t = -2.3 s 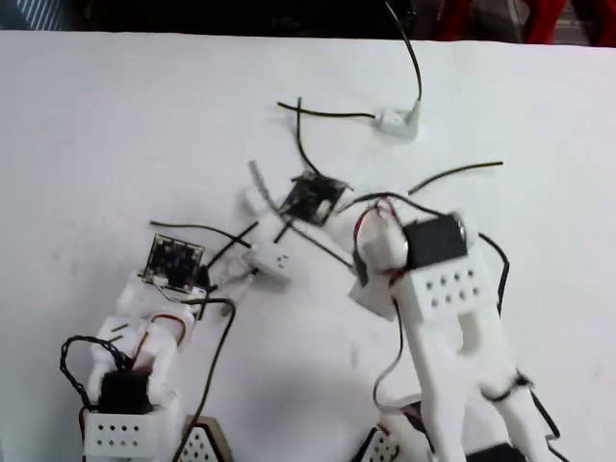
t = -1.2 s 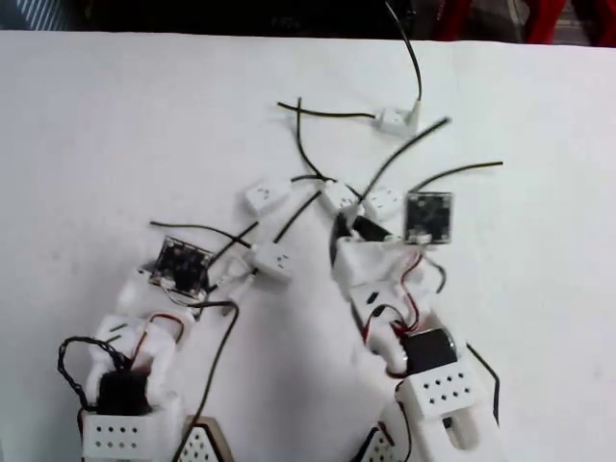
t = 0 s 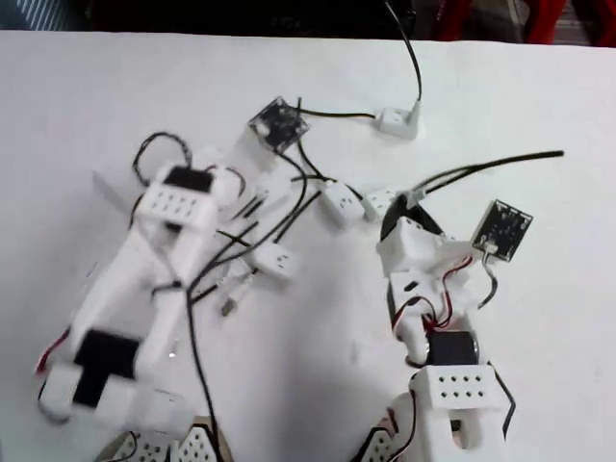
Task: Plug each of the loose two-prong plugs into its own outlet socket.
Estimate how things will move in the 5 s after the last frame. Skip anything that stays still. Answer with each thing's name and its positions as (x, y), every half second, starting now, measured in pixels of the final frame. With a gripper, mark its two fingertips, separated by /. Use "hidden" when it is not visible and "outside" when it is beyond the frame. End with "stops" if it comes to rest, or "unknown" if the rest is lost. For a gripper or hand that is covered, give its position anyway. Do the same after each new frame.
white plug with black wire: (413, 198) (413, 198) (413, 198) (414, 198) (420, 197) (425, 196) (448, 196) (476, 196) stops
left gripper: (266, 218)/(226, 180) (273, 208)/(237, 175) (278, 205)/(249, 175) (288, 202)/(269, 177) (278, 183)/(259, 160) (269, 164)/(250, 143) (294, 194)/(276, 172) (332, 256)/(315, 232) (335, 310)/(320, 286) (348, 340)/(334, 314) (319, 306)/(303, 282)
right gripper: (403, 195)/(418, 206) (403, 195)/(418, 206) (403, 195)/(418, 206) (404, 195)/(419, 206) (410, 194)/(424, 205) (415, 192)/(430, 204) (438, 191)/(452, 204) (466, 191)/(478, 204) stops

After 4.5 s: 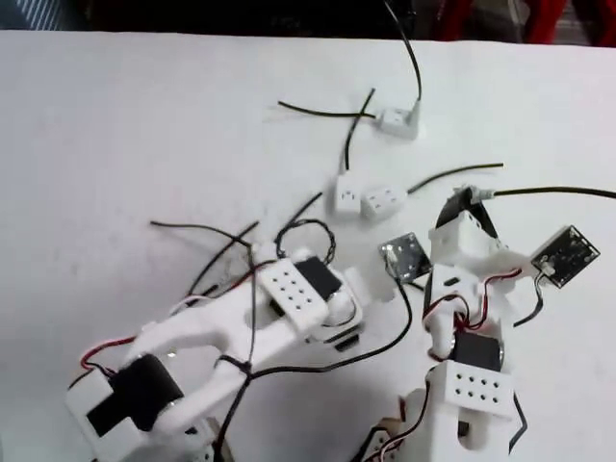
left gripper: (348, 340)/(334, 314) (319, 306)/(303, 282) (322, 304)/(306, 280) (325, 302)/(309, 278) (331, 311)/(316, 286) (331, 323)/(316, 298) (333, 312)/(318, 288) (334, 313)/(317, 289) (335, 315)/(317, 290) (342, 317)/(327, 293) (347, 315)/(335, 289)

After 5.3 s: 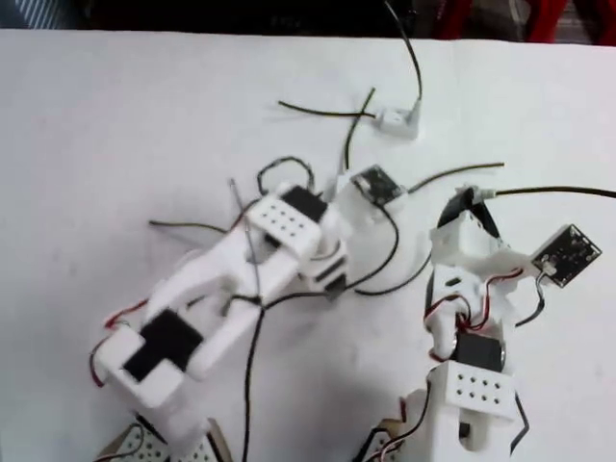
white plug with black wire: (479, 195) (479, 195) (479, 195) (479, 195) (479, 195) (479, 195) (477, 195) (470, 193) (438, 193) (376, 221) (355, 237)
white outlet socket with curved black wire: hidden (325, 277) (325, 278) (337, 254) (337, 258) hidden hidden (348, 268) stops
left gripper: (334, 292)/(323, 266) (328, 289)/(322, 262) (320, 295)/(321, 266) (337, 269)/(328, 244) (355, 268)/(338, 242) (337, 264)/(324, 238) (352, 256)/(325, 219) (350, 230)/(316, 196) (302, 213)/(265, 178) (214, 257)/(183, 230) (192, 273)/(168, 252)
right gripper: (471, 189)/(482, 203) (470, 189)/(481, 203) (470, 189)/(481, 203) (470, 189)/(481, 203) (470, 189)/(481, 203) (470, 189)/(481, 203) (467, 188)/(479, 202) (460, 188)/(473, 201) (428, 189)/(442, 201) (367, 220)/(383, 225) (347, 237)/(363, 239)

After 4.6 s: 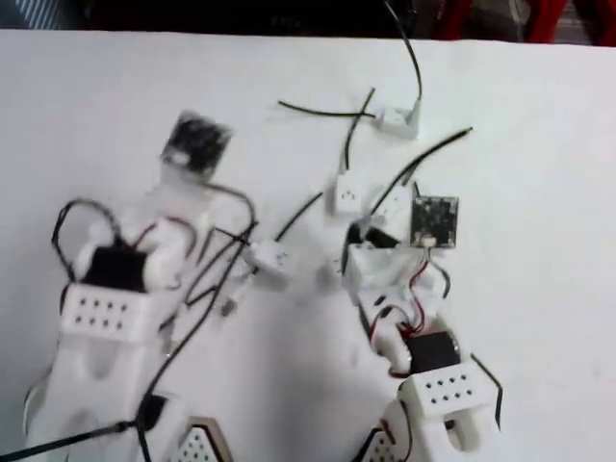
white plug with black wire: (362, 228) (353, 239) (345, 251) (338, 260) (340, 258) (340, 257) (339, 257) (339, 253) (342, 256) (349, 273) (347, 273)
left gripper: (194, 269)/(166, 244) (191, 274)/(168, 254) (188, 280)/(171, 264) (186, 284)/(173, 272) stops
right gripper: (353, 227)/(370, 231) (345, 240)/(361, 241) (337, 253)/(353, 251) (330, 262)/(347, 258) (332, 260)/(348, 256) (332, 259)/(349, 255) (331, 259)/(347, 255) (330, 256)/(347, 253) (333, 260)/(350, 256) (340, 274)/(357, 269) (338, 275)/(354, 269)

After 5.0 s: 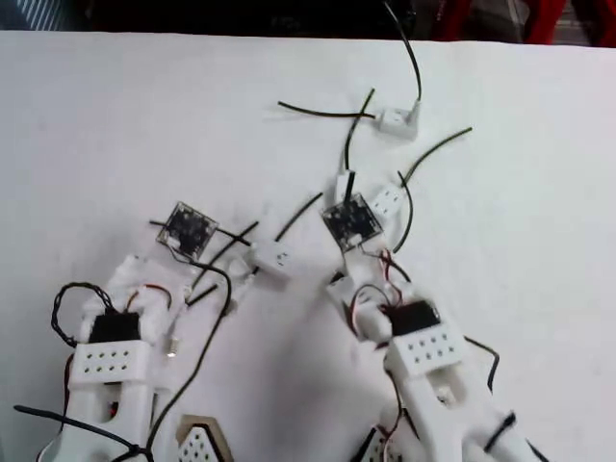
right gripper: (338, 275)/(354, 269) (339, 278)/(355, 271) (340, 282)/(356, 274) (342, 285)/(357, 276) (333, 282)/(348, 273) (332, 278)/(348, 270) (335, 277)/(351, 269) (337, 275)/(354, 268) (341, 281)/(357, 274) (343, 287)/(358, 279) (343, 292)/(358, 284)

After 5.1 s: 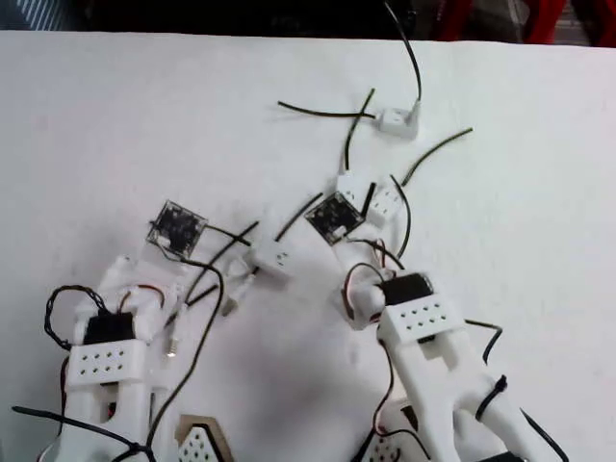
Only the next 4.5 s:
white plug with black wire: (239, 292) (239, 292) (239, 292) (239, 292) (239, 292) (239, 292) (238, 292) (236, 292) (236, 291) (242, 279)
right gripper: (343, 294)/(358, 285) (342, 295)/(357, 286) (327, 230)/(342, 223) (308, 149)/(324, 144) (290, 141)/(315, 132) (288, 193)/(322, 178) (279, 218)/(313, 202) (269, 236)/(300, 221) (274, 231)/(304, 217) (277, 208)/(308, 196)

